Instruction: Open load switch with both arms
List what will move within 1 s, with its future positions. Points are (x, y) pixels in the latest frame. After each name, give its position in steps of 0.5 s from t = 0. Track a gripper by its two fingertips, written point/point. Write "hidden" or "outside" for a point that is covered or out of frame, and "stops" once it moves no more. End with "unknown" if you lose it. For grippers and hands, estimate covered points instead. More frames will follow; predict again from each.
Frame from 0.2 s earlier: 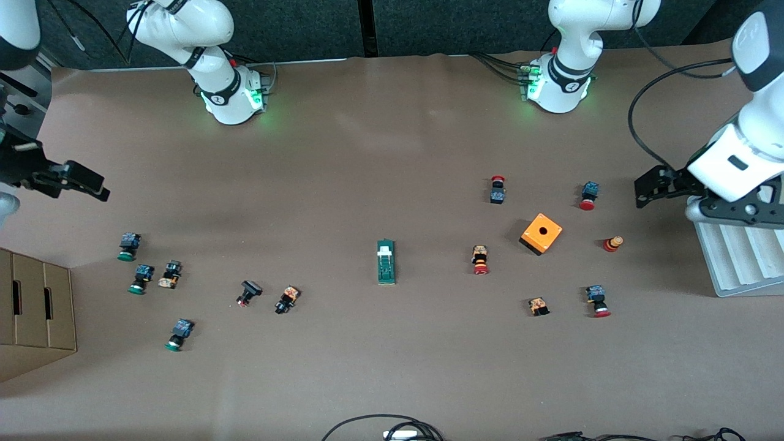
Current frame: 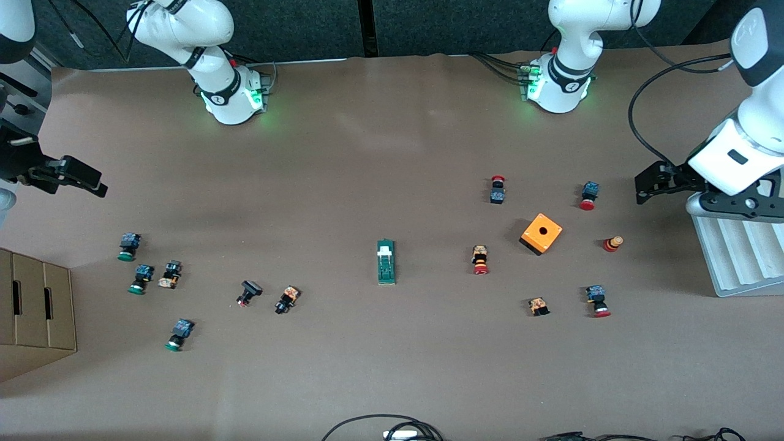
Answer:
robot's right gripper: (58, 191)/(103, 194) (74, 196)/(119, 198) (81, 199)/(126, 196)

